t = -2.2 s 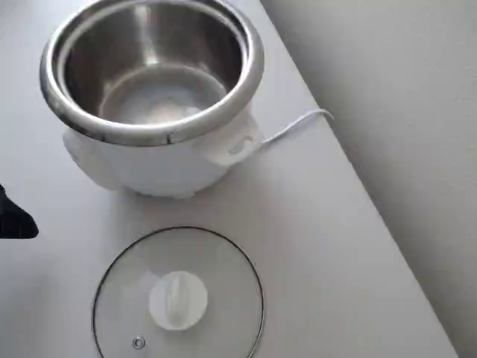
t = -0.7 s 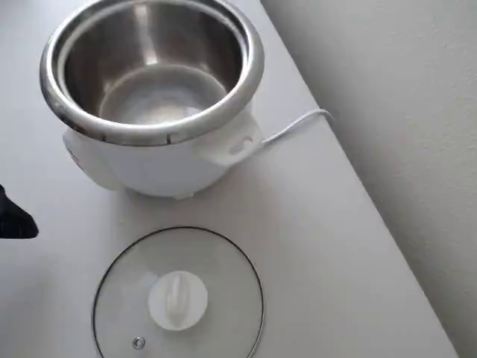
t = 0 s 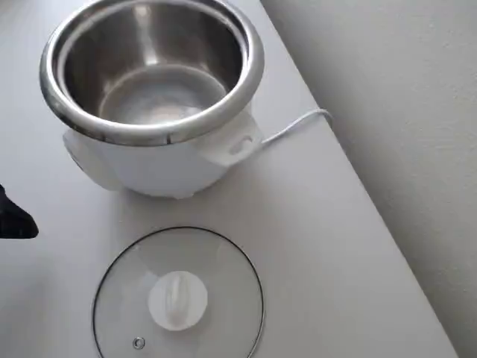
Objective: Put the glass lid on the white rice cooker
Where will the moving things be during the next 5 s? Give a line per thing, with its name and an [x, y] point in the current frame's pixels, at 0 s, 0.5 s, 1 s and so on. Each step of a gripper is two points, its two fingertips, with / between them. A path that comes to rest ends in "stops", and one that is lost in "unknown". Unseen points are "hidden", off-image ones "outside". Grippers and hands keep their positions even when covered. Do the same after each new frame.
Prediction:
glass lid with white knob: [178, 307] [178, 307] [178, 307] [178, 307] [167, 306] [156, 305] [150, 283] [154, 231] [157, 179] [145, 118] [109, 44]
black robot gripper: [37, 230]/[35, 236] [78, 245]/[73, 253] [120, 261]/[111, 270] [161, 276]/[148, 288] [160, 282]/[146, 290] [159, 287]/[143, 291] [161, 265]/[144, 266] [168, 200]/[150, 200] [175, 136]/[156, 134] [180, 97]/[160, 94] outside

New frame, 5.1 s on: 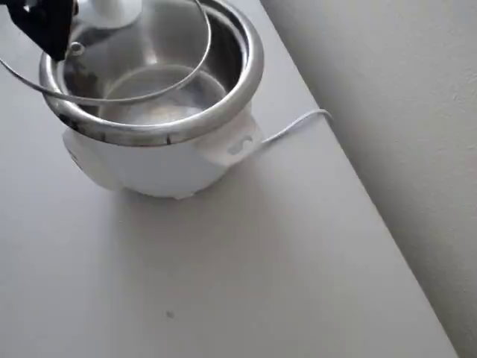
glass lid with white knob: [101, 29] [110, 51] [118, 72] [69, 86] [97, 72] [124, 58] [142, 51] [146, 56] [150, 58] [155, 60] [154, 60]
black robot gripper: outside outside [135, 19]/[118, 25] [77, 31]/[62, 36] [107, 19]/[93, 23] [137, 7]/[123, 9] [150, 0]/[139, 10] [136, 0]/[132, 31] [117, 11]/[105, 47] [94, 30]/[66, 60] outside

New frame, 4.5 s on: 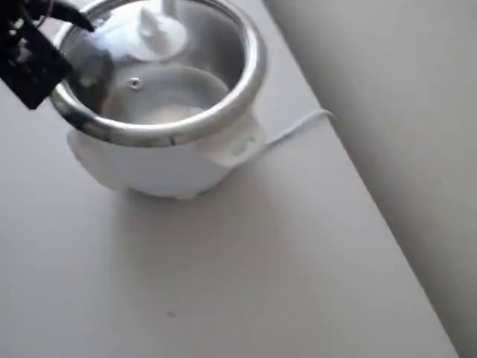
black robot gripper: [94, 30]/[66, 60] outside outside outside outside [34, 225]/[32, 231] stops

